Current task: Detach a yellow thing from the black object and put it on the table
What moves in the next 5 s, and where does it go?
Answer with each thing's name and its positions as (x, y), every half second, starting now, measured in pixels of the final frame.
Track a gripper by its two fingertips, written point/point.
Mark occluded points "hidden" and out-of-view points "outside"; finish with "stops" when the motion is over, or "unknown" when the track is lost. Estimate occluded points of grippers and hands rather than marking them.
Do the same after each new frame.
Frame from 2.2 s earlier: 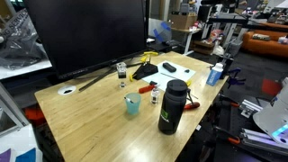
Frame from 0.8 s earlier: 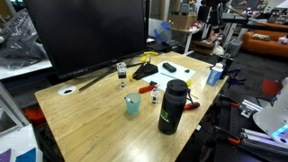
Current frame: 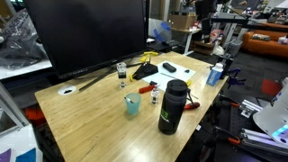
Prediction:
gripper: (207, 36)/(207, 43) (192, 43)/(190, 48) (190, 43)/(188, 48) (185, 48)/(183, 53) (172, 46)/(171, 51) (169, 46)/(166, 52) (168, 48)/(165, 53) (164, 47)/(163, 52) (158, 48)/(156, 52) (158, 47)/(156, 51) (158, 49)/(158, 52)

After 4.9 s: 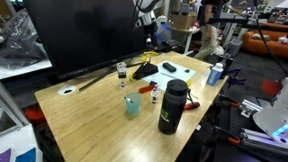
yellow T-handle hex key: (150, 57) (150, 57) (150, 57) (150, 57) (150, 57) (150, 57) (150, 57) (150, 57) (149, 55) (149, 53) (147, 51)
gripper: (158, 48)/(158, 52) (154, 49)/(154, 52) (152, 48)/(151, 52) (153, 49)/(152, 53) (153, 51)/(152, 55) (154, 51)/(152, 54) (156, 53)/(154, 57) (156, 55)/(155, 57) (156, 56)/(156, 57) (155, 53)/(154, 53) (153, 50)/(153, 51)

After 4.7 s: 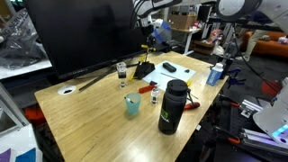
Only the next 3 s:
yellow T-handle hex key: (148, 51) (148, 50) (155, 54) (174, 64) (184, 71) hidden hidden
gripper: (154, 51)/(153, 52) (153, 49)/(152, 50) (161, 53)/(161, 54) (181, 60)/(181, 61) (192, 69)/(193, 68) (192, 68)/(193, 67) (182, 71)/(184, 68)

